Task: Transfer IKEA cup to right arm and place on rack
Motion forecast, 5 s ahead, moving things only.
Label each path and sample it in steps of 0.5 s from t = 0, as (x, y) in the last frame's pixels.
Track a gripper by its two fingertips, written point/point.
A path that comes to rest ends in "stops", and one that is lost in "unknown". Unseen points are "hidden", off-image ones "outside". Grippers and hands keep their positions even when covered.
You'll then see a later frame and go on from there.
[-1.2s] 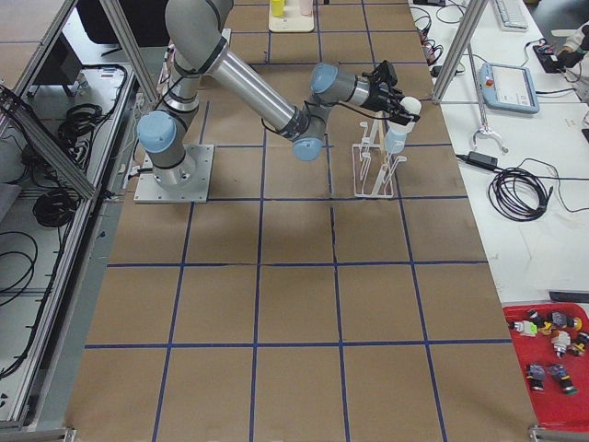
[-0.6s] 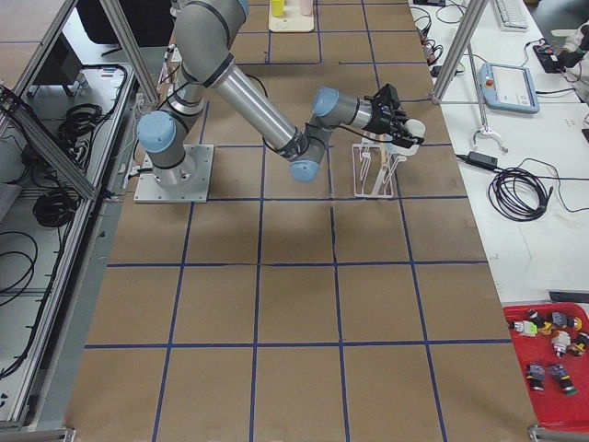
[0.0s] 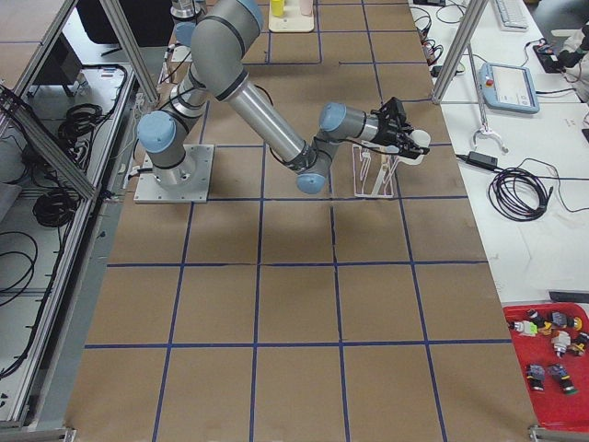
white cup: (415, 147) (413, 149) (410, 152) (408, 153) (405, 157) (401, 161) (398, 165) stops
robot's right gripper: (426, 138)/(430, 152) (423, 141)/(428, 155) (419, 143)/(424, 157) (418, 144)/(423, 158) (416, 139)/(422, 159) (418, 124)/(425, 144) (404, 104)/(411, 125) (369, 93)/(373, 114) (322, 80)/(327, 100) (295, 66)/(299, 87) (295, 56)/(298, 76)

